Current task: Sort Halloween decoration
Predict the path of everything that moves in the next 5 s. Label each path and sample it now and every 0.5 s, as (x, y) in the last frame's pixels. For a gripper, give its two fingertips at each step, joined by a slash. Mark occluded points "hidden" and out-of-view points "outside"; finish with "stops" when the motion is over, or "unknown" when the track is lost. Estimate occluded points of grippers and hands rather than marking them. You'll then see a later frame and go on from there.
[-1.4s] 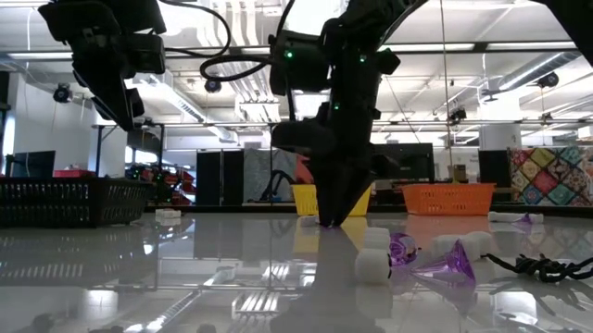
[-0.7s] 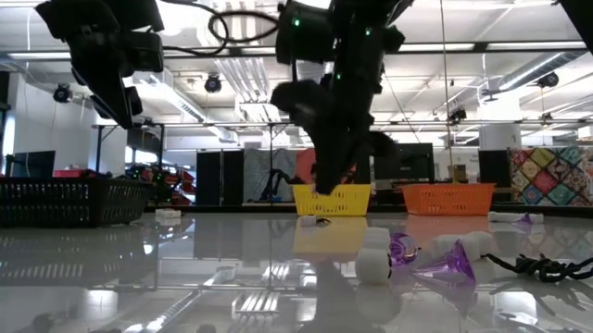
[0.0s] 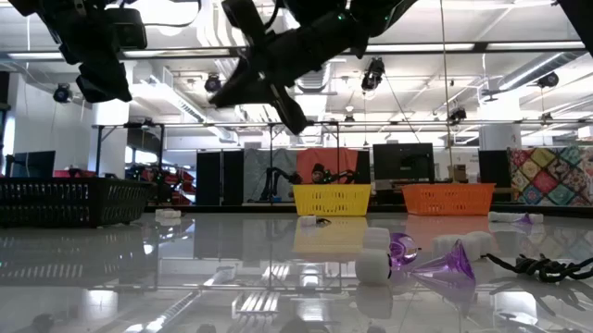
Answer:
purple plastic cone: (214, 101) (206, 80) (197, 59) (189, 38) (186, 38) (186, 38) (187, 38) (187, 38) (186, 39) (168, 53) (111, 97)
robot's left gripper: (128, 98)/(126, 88) (157, 67)/(154, 55) (182, 53)/(179, 40) (181, 39)/(178, 26) (189, 36)/(186, 22) (195, 44)/(192, 33) (194, 38)/(194, 38) (192, 36)/(192, 36) (188, 39)/(188, 39) (170, 48)/(170, 48) (109, 97)/(109, 97)
robot's right gripper: (211, 103)/(211, 103) (192, 53)/(192, 53) (189, 40)/(189, 40) (187, 41)/(187, 41) (187, 40)/(187, 40) (186, 40)/(186, 40) (186, 40)/(186, 40) (186, 40)/(186, 40) (185, 36)/(189, 46) (189, 45)/(194, 59) (191, 49)/(197, 63)

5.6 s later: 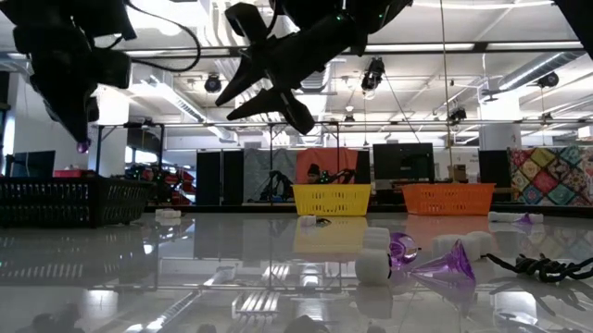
purple plastic cone: (83, 146) (82, 160) (86, 162) hidden hidden hidden hidden hidden hidden hidden hidden
robot's left gripper: (81, 142)/(81, 142) (81, 155)/(81, 155) (85, 157)/(85, 157) (83, 153)/(82, 151) (96, 154)/(94, 145) (138, 140)/(137, 131) (164, 115)/(167, 107) (168, 76)/(173, 70) (162, 73)/(167, 67) (156, 76)/(160, 70) (159, 107)/(165, 106)
robot's right gripper: (219, 107)/(227, 118) (223, 113)/(232, 124) (227, 117)/(236, 127) (228, 118)/(237, 128) (257, 145)/(266, 153) (249, 145)/(258, 153) (263, 154)/(271, 161) (244, 142)/(250, 149) (208, 153)/(215, 160) (201, 171)/(208, 177) (244, 145)/(250, 150)

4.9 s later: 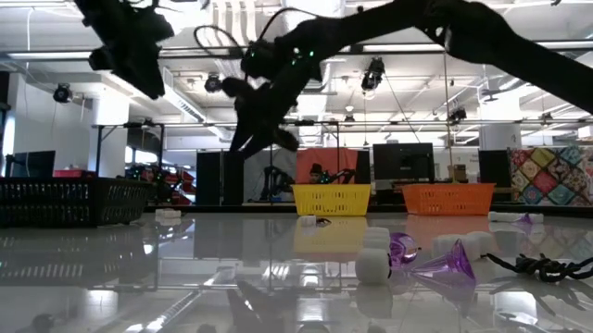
small black decoration: (180, 215) (180, 215) (180, 215) (180, 215) (180, 215) (180, 215) (180, 215) (183, 212) (208, 192) (254, 153) (290, 156)
robot's left gripper: (157, 99)/(163, 97) (159, 135)/(165, 135) (168, 166)/(173, 166) (170, 193)/(177, 192) (182, 199)/(190, 198) (172, 212)/(181, 211) (171, 219)/(178, 219) (177, 215)/(177, 215) (204, 189)/(204, 189) (252, 150)/(252, 150) (285, 153)/(285, 153)
robot's right gripper: (235, 152)/(242, 158) (281, 130)/(287, 132) (296, 100)/(301, 103) (300, 95)/(304, 98) (304, 97)/(308, 100) (309, 99)/(313, 101) (313, 98)/(316, 101) (314, 99)/(317, 102) (333, 89)/(336, 93) (340, 68)/(346, 70) (341, 68)/(348, 71)

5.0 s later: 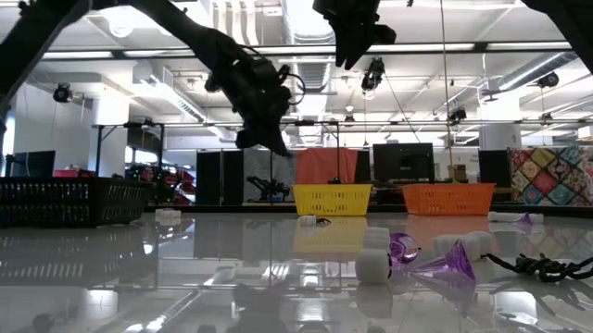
small black decoration: (290, 156) (302, 163) (309, 166) hidden hidden hidden hidden hidden hidden hidden hidden
robot's left gripper: (285, 153)/(285, 153) (303, 161)/(303, 161) (302, 164)/(302, 164) (302, 165)/(305, 161) (270, 137)/(273, 132) (239, 68)/(241, 62) (218, 31)/(219, 23) outside outside outside outside
robot's right gripper: (341, 68)/(348, 71) (345, 69)/(352, 72) (348, 70)/(355, 72) (348, 70)/(355, 72) (357, 40)/(363, 44) (412, 42)/(417, 45) (467, 62)/(474, 65) (528, 62)/(540, 66) outside outside outside

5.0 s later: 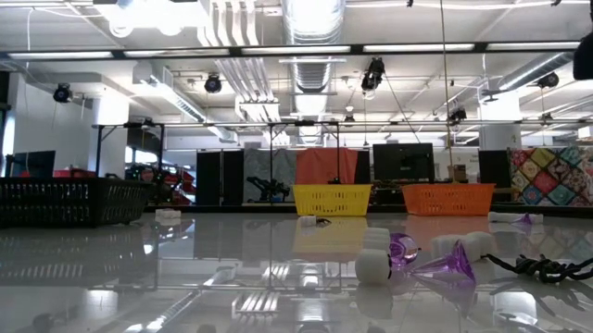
purple plastic cone: hidden hidden hidden hidden hidden (294, 114) (248, 78) (229, 44) (216, 26) (192, 16) (155, 19)
robot's left gripper: outside outside outside outside outside (133, 15)/(132, 7) (135, 49)/(136, 42) (147, 46)/(149, 35) (161, 28)/(161, 14) (157, 13)/outside (151, 26)/(150, 11)
robot's right gripper: outside outside outside outside (405, 132)/(405, 132) (291, 117)/(291, 118) (241, 78)/(241, 79) (226, 44)/(226, 44) (221, 22)/(221, 22) (187, 15)/(188, 15) (151, 17)/(151, 17)

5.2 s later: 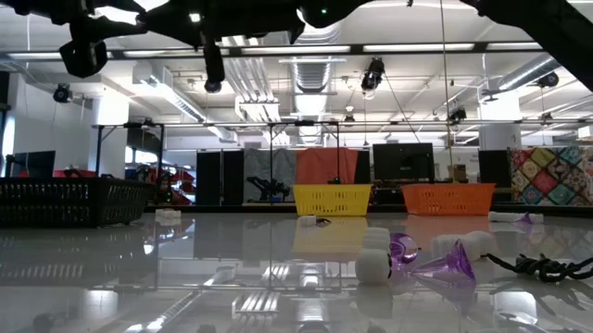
purple plastic cone: (141, 20) (147, 26) (147, 28) (147, 28) (148, 31) (145, 39) (140, 51) (125, 70) (96, 104) (77, 136) (74, 151)
robot's left gripper: (148, 30)/(147, 16) (143, 41)/(143, 32) (144, 42)/(144, 32) (150, 45)/(150, 34) (153, 38)/(153, 37) (153, 41)/(153, 41) (147, 48)/(147, 48) (132, 71)/(132, 71) (71, 118)/(71, 118) (63, 141)/(63, 141) (65, 153)/(65, 153)
robot's right gripper: (140, 21)/(140, 22) (147, 26)/(147, 26) (147, 26)/(147, 26) (147, 26)/(147, 26) (146, 28)/(146, 28) (142, 35)/(142, 35) (141, 42)/(142, 44) (130, 73)/(131, 76) (169, 86)/(170, 89) (269, 91)/(270, 93) (346, 99)/(348, 99)

